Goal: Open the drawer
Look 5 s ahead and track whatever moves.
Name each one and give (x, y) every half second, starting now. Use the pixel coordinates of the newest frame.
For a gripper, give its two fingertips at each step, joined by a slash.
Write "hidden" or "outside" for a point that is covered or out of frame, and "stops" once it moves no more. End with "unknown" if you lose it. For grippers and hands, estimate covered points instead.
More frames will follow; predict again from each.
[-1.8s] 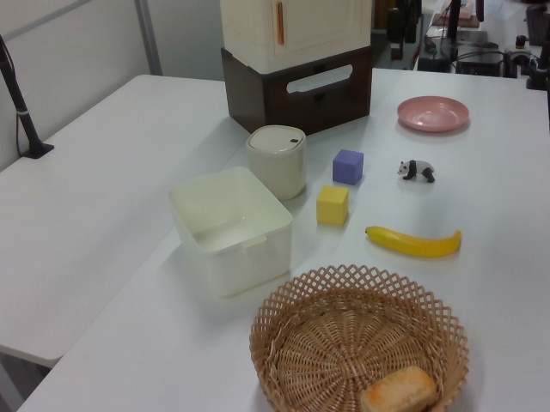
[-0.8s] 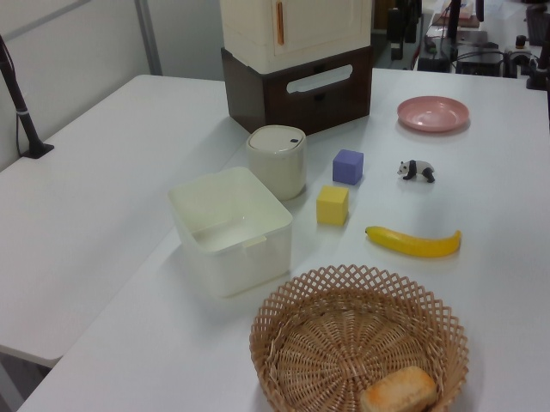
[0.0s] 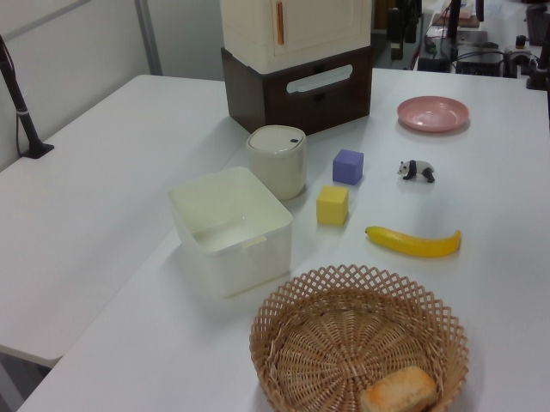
gripper: (410, 43)/(397, 59) (410, 44)/(397, 60) (409, 44)/(396, 60) (409, 45)/(396, 61) (409, 45)/(396, 61) (409, 45)/(397, 61) (406, 47)/(395, 63) (379, 57)/(376, 76) (352, 68)/(356, 91) (332, 67)/(338, 93) (326, 68)/(333, 96)

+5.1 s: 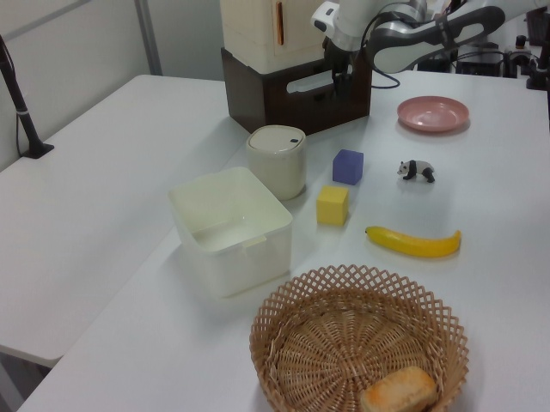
dark brown drawer with white handle: (318, 80) (318, 80) (318, 80) (318, 80) (318, 80) (318, 80) (321, 82) (325, 86) (329, 89) stops
gripper: (326, 67)/(334, 95) (324, 59)/(334, 89) (326, 70)/(336, 96) (327, 78)/(336, 98) (325, 81)/(330, 92) (326, 82)/(328, 87) (327, 83)/(330, 88) (339, 93)/(342, 98) (344, 98)/(346, 103) (339, 88)/(347, 110) (352, 87)/(356, 112)

